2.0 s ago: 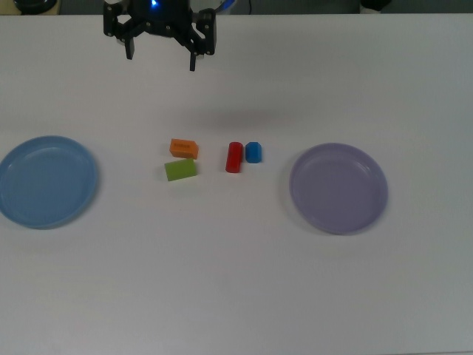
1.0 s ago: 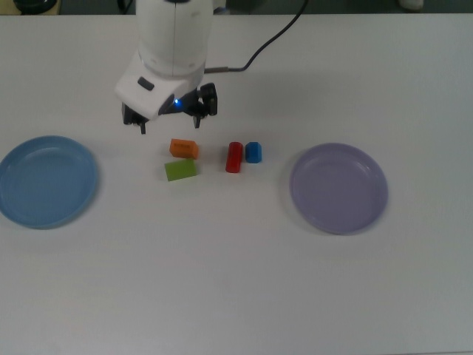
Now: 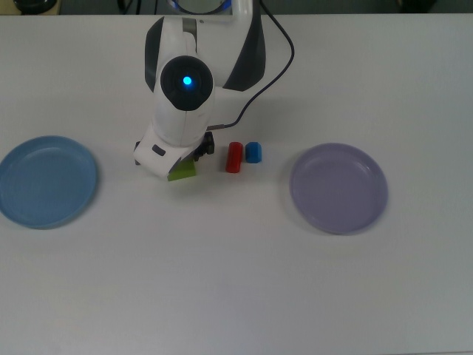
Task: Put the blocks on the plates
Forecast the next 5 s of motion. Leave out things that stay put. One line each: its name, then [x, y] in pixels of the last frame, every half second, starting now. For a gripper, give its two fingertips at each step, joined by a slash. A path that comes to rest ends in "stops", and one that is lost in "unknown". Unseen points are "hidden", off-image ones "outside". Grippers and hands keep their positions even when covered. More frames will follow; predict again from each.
green rectangular block: [180, 169] [167, 169] [107, 166] [33, 169] [37, 187] stops
orange rectangular block: [184, 149] [184, 149] [184, 149] [184, 149] [184, 149] [184, 149] [184, 149] [184, 149] [184, 149] [183, 150] [170, 152]
gripper: [153, 164]/[194, 158] [160, 170]/[188, 166] [86, 157]/[121, 159] [15, 164]/[48, 169] [25, 171]/[71, 177] [94, 149]/[139, 151] [148, 148]/[191, 143] [166, 141]/[207, 139] [163, 145]/[204, 143] [170, 151]/[196, 150] [161, 152]/[184, 152]

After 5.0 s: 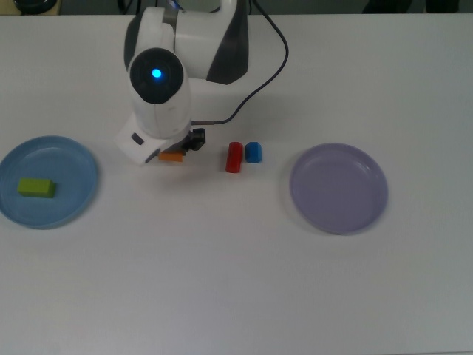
orange rectangular block: [170, 152] [84, 160] [63, 171] [66, 177] stops
red cylinder block: [234, 158] [234, 158] [234, 158] [234, 158] [234, 158] [234, 158] [233, 158] [245, 158] [305, 160] [321, 180] [322, 185]
gripper: [161, 152]/[184, 152] [79, 157]/[104, 161] [53, 167]/[82, 173] [52, 167]/[97, 176] [159, 167]/[203, 172] [208, 153]/[249, 155] [218, 154]/[241, 155] [224, 155]/[239, 156] [305, 155]/[320, 153] [313, 176]/[328, 174] [304, 175]/[338, 170]

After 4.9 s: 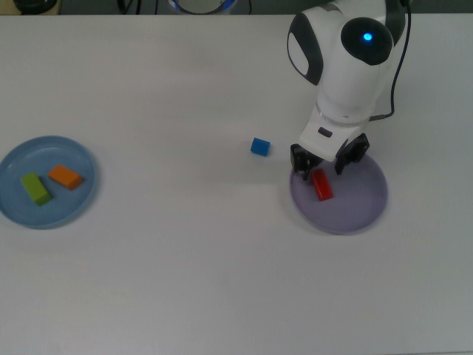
red cylinder block: [321, 185] [325, 184] [326, 183] [327, 183] [327, 183] [327, 183] [327, 183] [328, 183] [328, 183] [326, 184] [310, 188]
blue hexagonal block: [260, 147] [260, 147] [261, 147] [265, 147] [266, 148] [266, 148] [264, 148] [261, 150] [318, 162] [333, 173] [349, 168]
gripper: [307, 176]/[336, 172] [265, 155]/[307, 147] [221, 134]/[261, 146] [227, 134]/[266, 147] [230, 131]/[270, 142] [244, 139]/[281, 149] [253, 149]/[273, 153] [251, 153]/[268, 155] [311, 166]/[330, 165] [316, 179]/[343, 176] [310, 176]/[355, 171]

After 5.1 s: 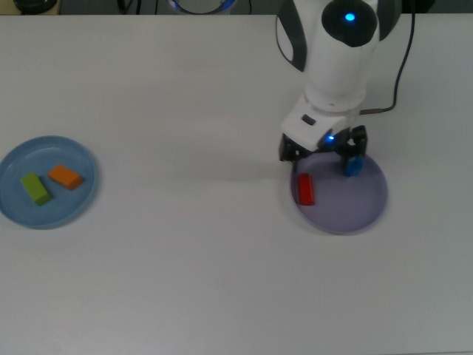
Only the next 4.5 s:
gripper: [300, 170]/[345, 167] [215, 125]/[263, 128] [162, 74]/[216, 80] [151, 71]/[205, 75] [119, 60]/[175, 66] [101, 40]/[158, 47] [110, 43]/[167, 49] [112, 44]/[169, 51] [113, 46]/[170, 52] unknown

